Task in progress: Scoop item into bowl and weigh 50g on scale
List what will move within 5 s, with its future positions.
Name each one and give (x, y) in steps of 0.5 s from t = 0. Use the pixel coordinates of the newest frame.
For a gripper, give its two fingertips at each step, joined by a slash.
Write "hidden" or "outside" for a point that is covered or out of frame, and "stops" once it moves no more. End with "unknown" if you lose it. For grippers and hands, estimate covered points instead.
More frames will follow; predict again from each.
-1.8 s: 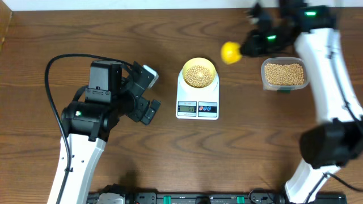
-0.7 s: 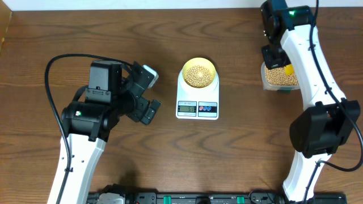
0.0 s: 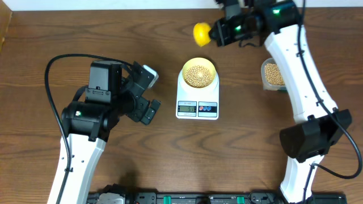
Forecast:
yellow measuring scoop: (208, 34) (203, 52) (201, 62) (201, 67) (201, 68) (200, 69) (200, 69) (201, 68) (201, 67) (201, 65) (201, 62)
robot's right gripper: (210, 36)/(210, 36) (207, 58)/(207, 58) (201, 66)/(201, 66) (203, 70)/(203, 70) (202, 69)/(202, 69) (202, 71)/(202, 71) (202, 72)/(202, 72) (199, 73)/(199, 73) (200, 72)/(200, 72) (202, 68)/(202, 68) (202, 65)/(202, 65)

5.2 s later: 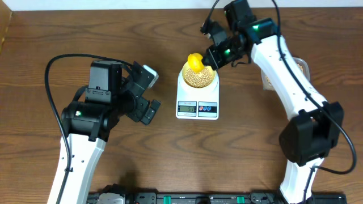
yellow measuring scoop: (201, 61) (219, 50) (247, 46) (255, 48) (263, 50) (278, 57) (297, 67) (261, 64) (225, 60) (202, 60) (199, 65)
robot's right gripper: (204, 61)/(204, 61) (224, 50)/(224, 50) (252, 46)/(252, 46) (242, 44)/(242, 44) (257, 49)/(257, 49) (299, 59)/(299, 59) (295, 64)/(295, 64) (262, 41)/(262, 41) (210, 48)/(210, 48) (207, 59)/(207, 59) (200, 66)/(200, 66)

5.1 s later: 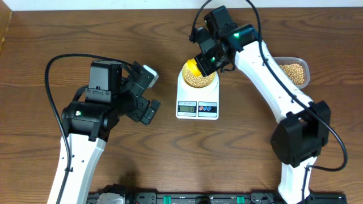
yellow measuring scoop: (198, 66) (199, 69) (200, 69) (200, 70) (199, 70) (199, 71) (198, 71) (197, 71) (200, 68) (203, 68) (225, 58)
robot's right gripper: (200, 67)/(200, 67) (200, 71)/(200, 71) (201, 70)/(201, 70) (202, 72)/(202, 72) (200, 72)/(200, 72) (199, 73)/(199, 73) (199, 73)/(199, 73) (198, 72)/(198, 72) (203, 68)/(203, 68) (205, 68)/(205, 68) (226, 53)/(226, 53)

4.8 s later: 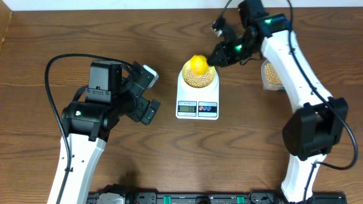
yellow measuring scoop: (205, 63) (255, 51) (297, 54) (302, 61) (298, 69) (289, 69) (295, 60) (293, 69) (296, 76) (294, 81) (291, 82)
robot's right gripper: (210, 61)/(210, 61) (260, 48)/(260, 48) (307, 55)/(307, 55) (305, 60)/(305, 60) (295, 71)/(295, 71) (289, 66)/(289, 66) (295, 57)/(295, 57) (293, 63)/(294, 65) (291, 63)/(298, 73) (285, 76)/(296, 90) (284, 83)/(303, 104)

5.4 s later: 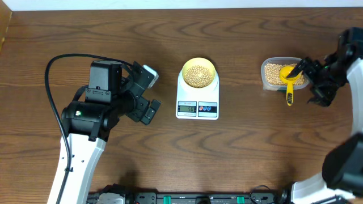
robot's right gripper: (289, 76)/(309, 98) (321, 55)/(345, 79) (326, 58)/(352, 83) (326, 58)/(352, 83) (326, 58)/(352, 83) (324, 61)/(350, 85) (313, 64)/(349, 75) (298, 93)/(335, 97) (272, 107)/(306, 105) (269, 114)/(302, 112) (269, 114)/(302, 112)

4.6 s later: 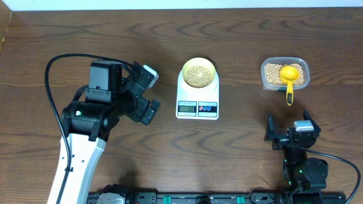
robot's left gripper: (134, 84)/(158, 103) (134, 84)/(158, 103) (134, 84)/(158, 103) (134, 84)/(158, 103) (130, 83)/(156, 103) (116, 99)/(147, 112) (111, 111)/(143, 119) stops

